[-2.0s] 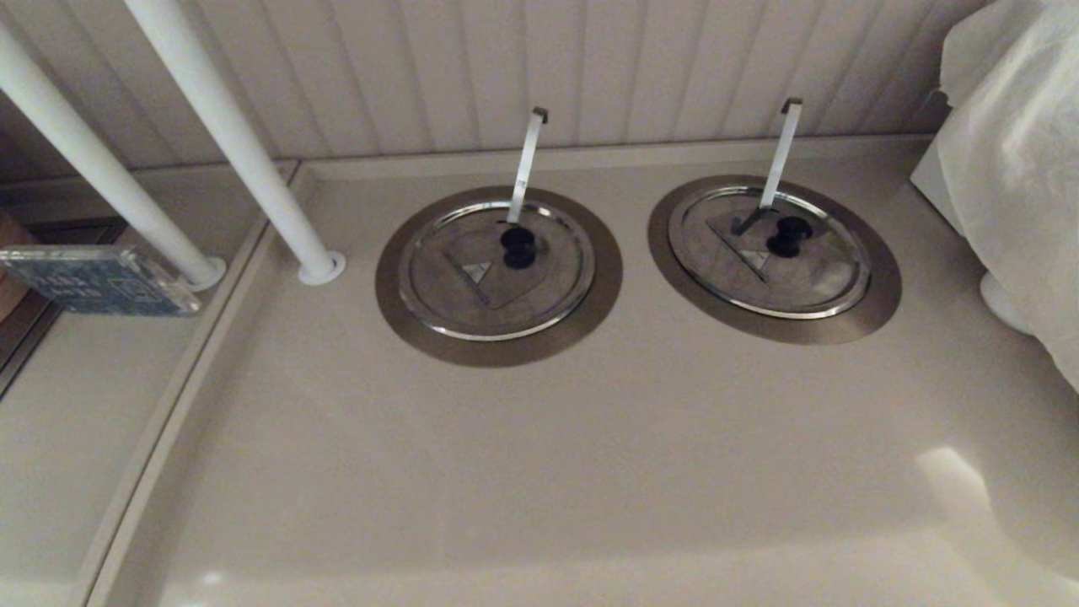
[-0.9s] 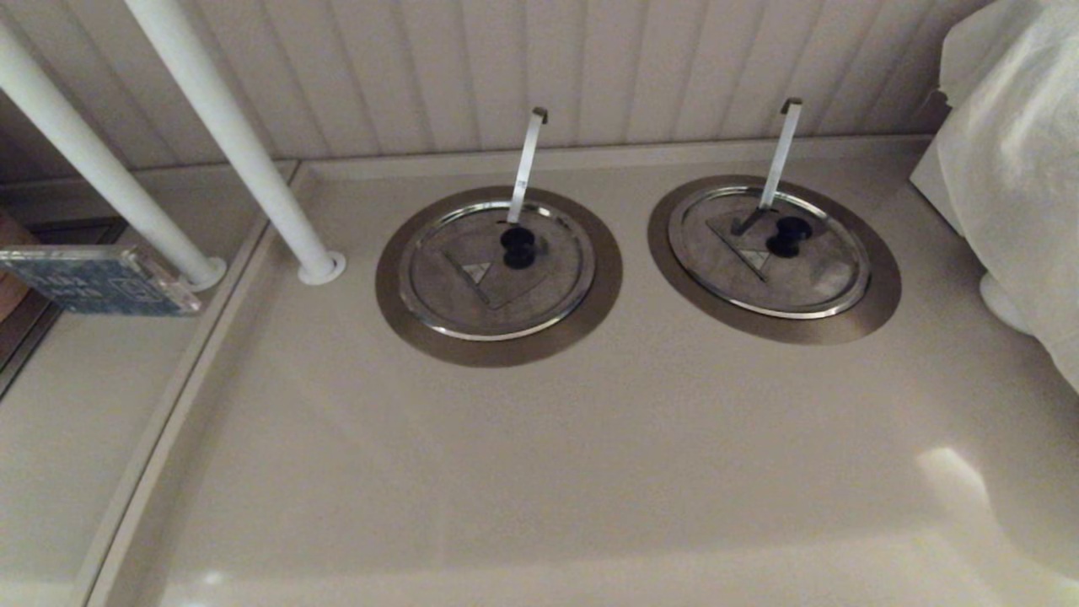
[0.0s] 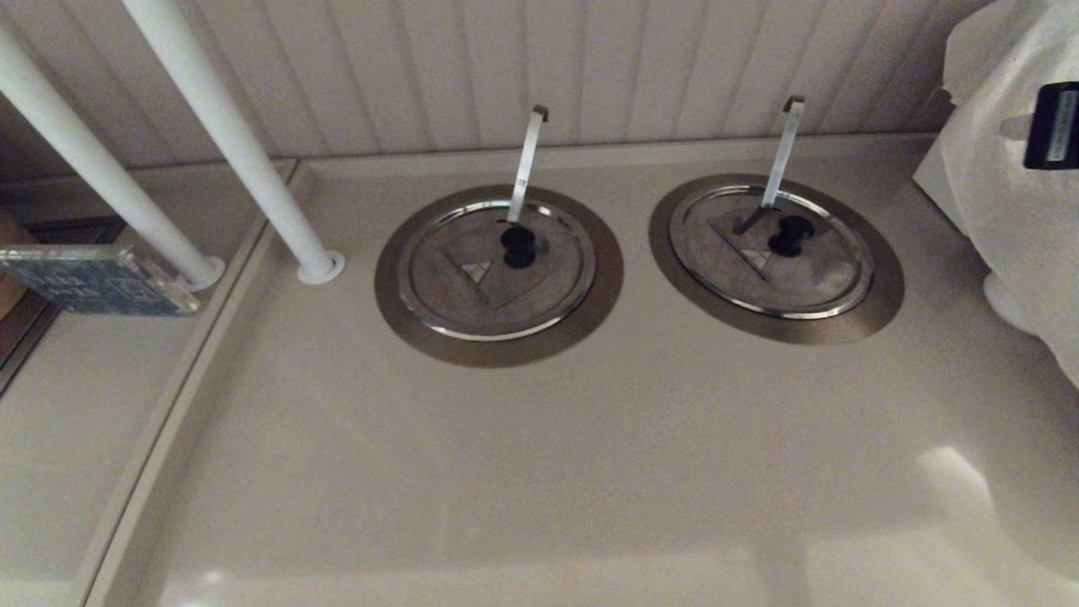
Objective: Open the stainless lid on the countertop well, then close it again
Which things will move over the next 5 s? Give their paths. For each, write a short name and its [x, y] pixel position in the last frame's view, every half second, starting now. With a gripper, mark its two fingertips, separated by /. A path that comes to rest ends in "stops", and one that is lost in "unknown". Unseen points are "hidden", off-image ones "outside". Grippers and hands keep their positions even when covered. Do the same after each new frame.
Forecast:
robot's right gripper: [1010, 128]/[1012, 128] [876, 162]/[916, 160] [805, 174]/[875, 176] [762, 193]/[825, 201] [755, 204]/[817, 212] [753, 211]/[814, 219] [750, 216]/[809, 224] [746, 213]/[806, 222] [749, 201]/[809, 210] [744, 185]/[807, 195] [737, 176]/[800, 186]

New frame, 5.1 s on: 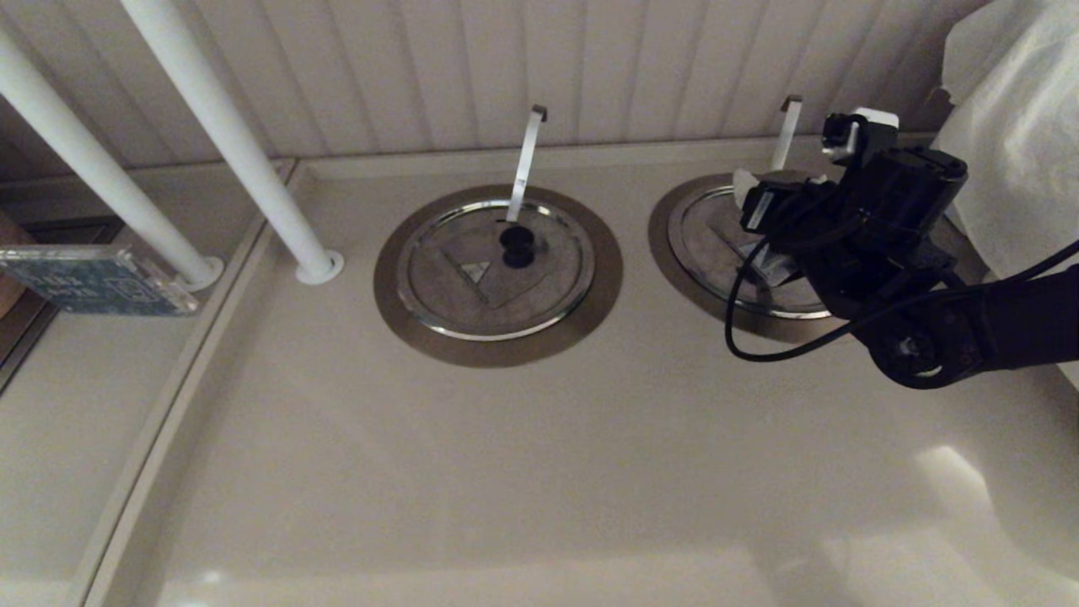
stainless hinged lid with black knob: [772, 234] [765, 232] [747, 233] [729, 244] [723, 256] stops
robot's right gripper: [735, 176]/[798, 186] [718, 181]/[782, 190] [686, 203]/[752, 210] [663, 221]/[731, 226] [637, 227]/[711, 227] [735, 148]/[808, 155] [736, 161]/[802, 162] [743, 173]/[803, 171] [734, 162]/[792, 164] [745, 169]/[773, 170] [765, 165]/[774, 166]

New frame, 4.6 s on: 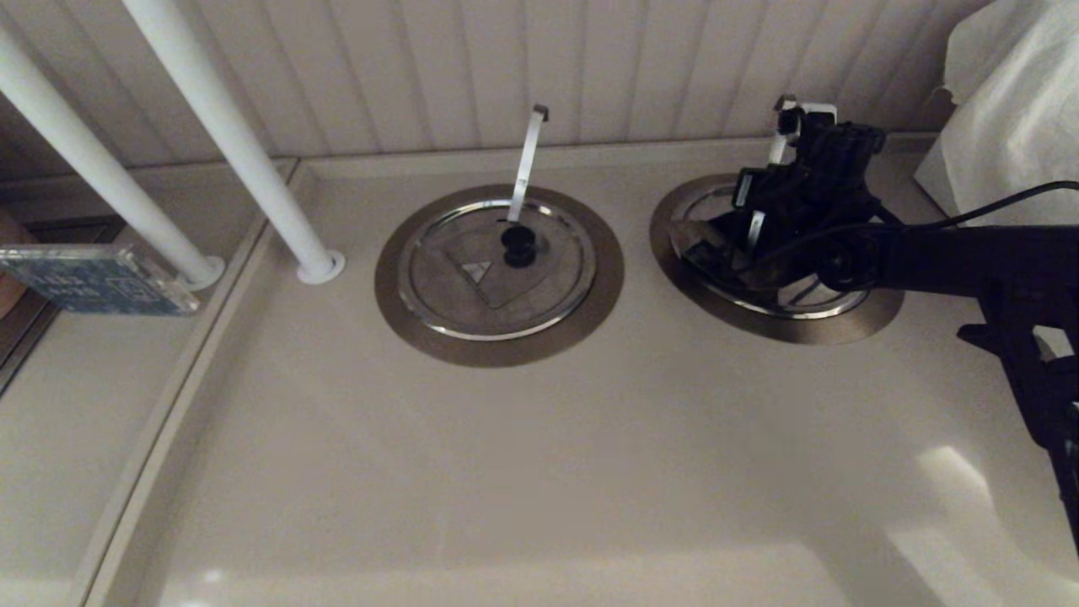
metal ladle with hooked handle: [771, 169] [786, 164] [802, 156] [811, 148] [811, 145] [820, 146] [819, 145] [808, 145] [808, 145] [813, 145] [817, 147]
robot's right gripper: [755, 170]/[763, 170] [769, 163]/[778, 163] [789, 151]/[798, 153] [804, 138]/[805, 138] [788, 142]/[790, 142] [816, 143]/[818, 143] [811, 132]/[813, 132] [789, 135]/[791, 135] [816, 131]/[818, 131] [828, 131]/[830, 130] [790, 136]/[792, 136]

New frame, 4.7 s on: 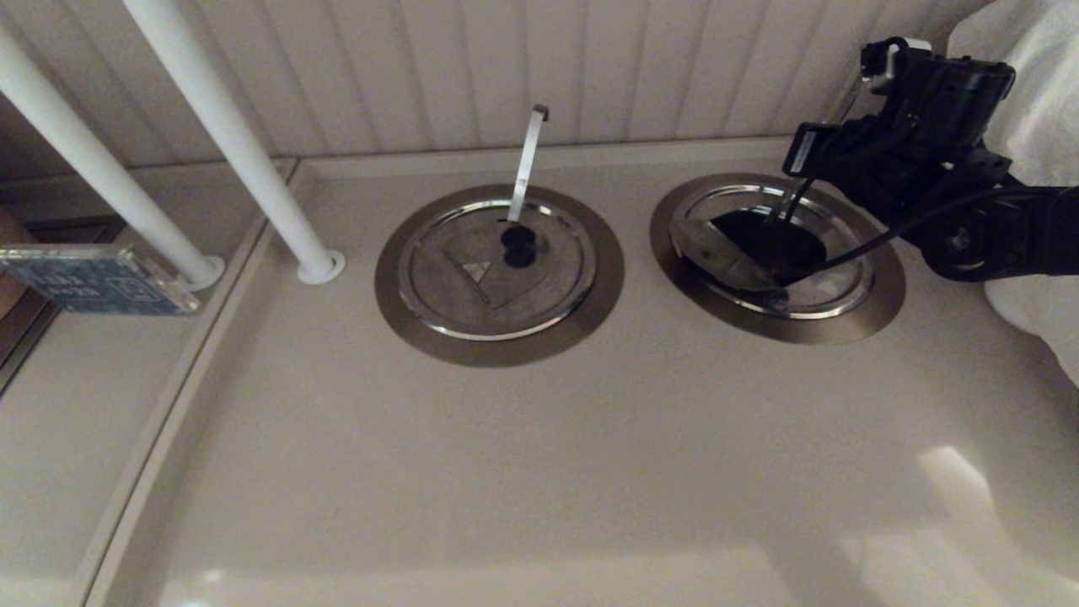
metal ladle with hooked handle: [816, 145] [818, 148] [820, 151] [819, 157] [814, 164] [813, 163] [804, 153] [799, 161] [792, 170] stops
robot's right gripper: [808, 131]/[809, 131] [795, 139]/[797, 139] [817, 144]/[819, 144] [799, 160]/[801, 160] [778, 164]/[808, 166] [746, 167]/[804, 170] [728, 168]/[796, 172] [741, 165]/[818, 166] [754, 165]/[839, 157] [713, 221]/[796, 191] [693, 283]/[774, 231]

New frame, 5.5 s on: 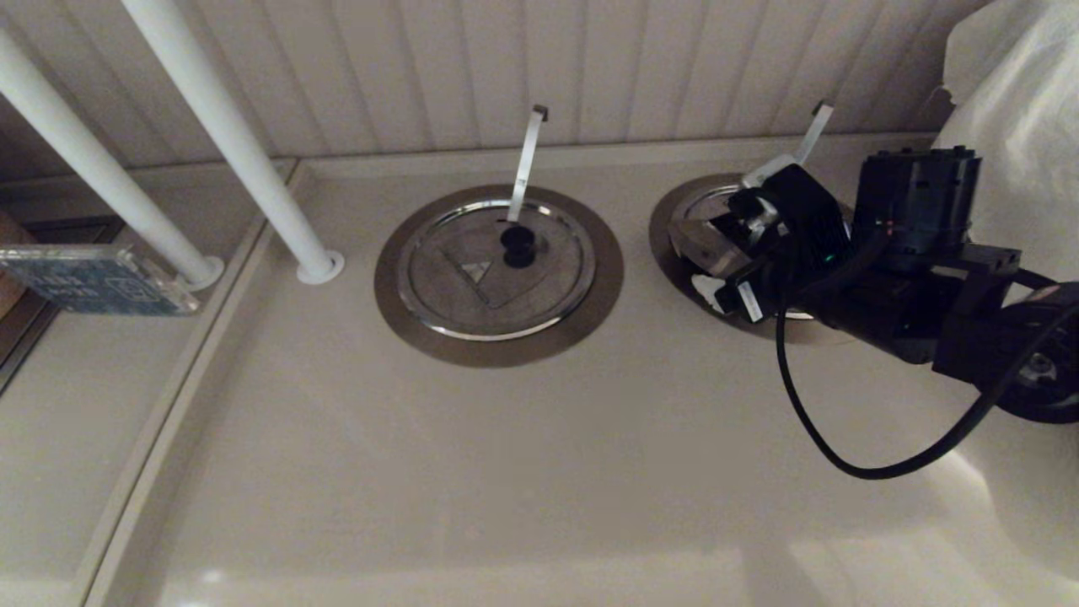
stainless hinged lid with black knob: [723, 256] [731, 248] [755, 243] [771, 249] stops
robot's right gripper: [698, 276]/[777, 227] [712, 261]/[795, 215] [756, 222]/[846, 181] [803, 183]/[900, 150] [808, 166]/[889, 149] [928, 163]/[931, 163] outside outside outside outside outside

